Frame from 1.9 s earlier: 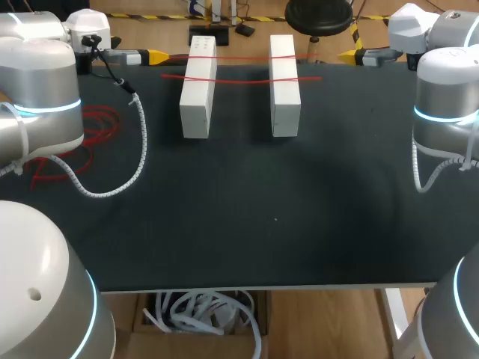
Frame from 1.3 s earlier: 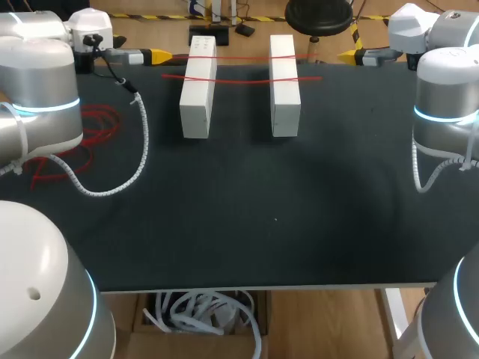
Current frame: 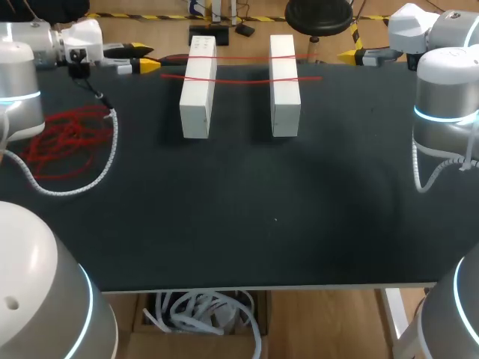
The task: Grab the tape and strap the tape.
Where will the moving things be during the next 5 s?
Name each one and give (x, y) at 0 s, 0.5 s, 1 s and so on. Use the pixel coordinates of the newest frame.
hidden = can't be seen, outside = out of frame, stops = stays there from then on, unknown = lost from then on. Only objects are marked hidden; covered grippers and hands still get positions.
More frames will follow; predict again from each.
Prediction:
short red cord: (242, 82) (242, 82) (242, 82) (242, 82) (242, 82) (242, 82) (242, 82) (241, 80) (242, 80) (244, 76) (247, 60)
robot's left gripper: (151, 57) (156, 62) (156, 72) (158, 76) (161, 74) (163, 74) (162, 75) (162, 76) (163, 75) (166, 64) (173, 43)

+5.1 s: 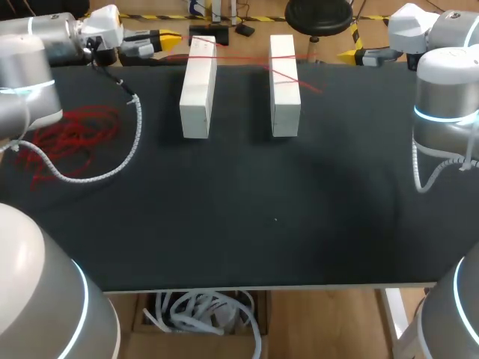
short red cord: (248, 57) (260, 31) (271, 19) (275, 21) (286, 19) (299, 17) (312, 14) stops
robot's left gripper: (175, 38) (190, 18) (197, 6) (197, 6) outside (233, 1) (240, 1) stops
robot's right gripper: (363, 40) (363, 40) (363, 40) (363, 40) (363, 40) (363, 40) (363, 40) (363, 40) (364, 36) (354, 47) (364, 55)

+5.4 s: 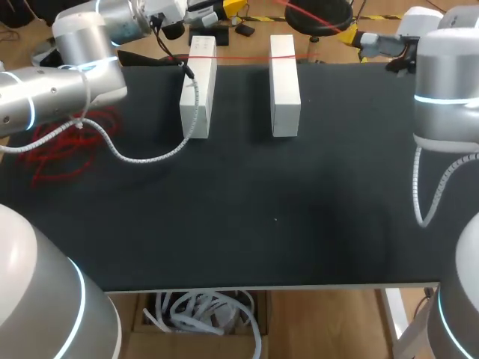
robot's right gripper: (364, 54) (367, 56) (380, 64) (376, 49) (373, 49) (388, 37) (390, 28) (386, 32) (385, 28) (386, 33) (385, 35)

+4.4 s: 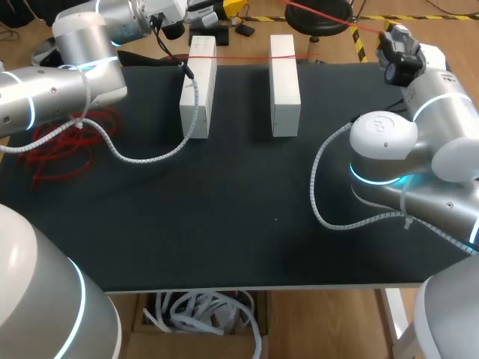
short red cord: (315, 12) (315, 14) (315, 11) (315, 7) (314, 4) (314, 2) (316, 2) (318, 3) (318, 7) (316, 29) (315, 47)
robot's left gripper: outside outside outside outside (239, 2) (239, 0) outside outside outside outside outside

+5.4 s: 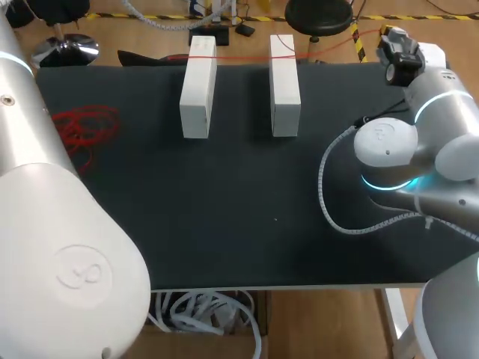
short red cord: (316, 50) (317, 50) (320, 49) (328, 46) (338, 43) (341, 38) (342, 34) (341, 29) (338, 28) (331, 33) (320, 41)
robot's right gripper: (384, 32) (384, 32) (385, 33) (392, 26) (398, 25) (403, 25) (405, 22) (408, 11) outside outside (375, 11)

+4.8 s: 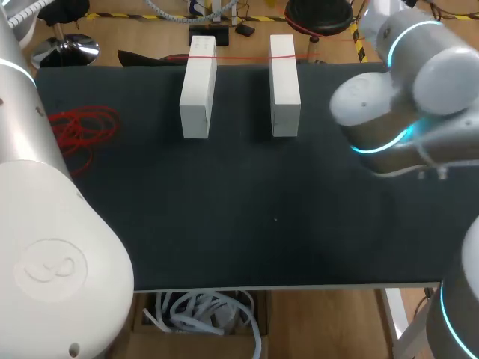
short red cord: (326, 37) (312, 46) (303, 45) (302, 45) (299, 44) (297, 43) (296, 42) stops
robot's right gripper: (383, 9) (359, 7) (340, 7) (331, 1) (322, 1) (316, 2) (313, 2) (311, 1) (308, 1) (313, 1) (309, 0)

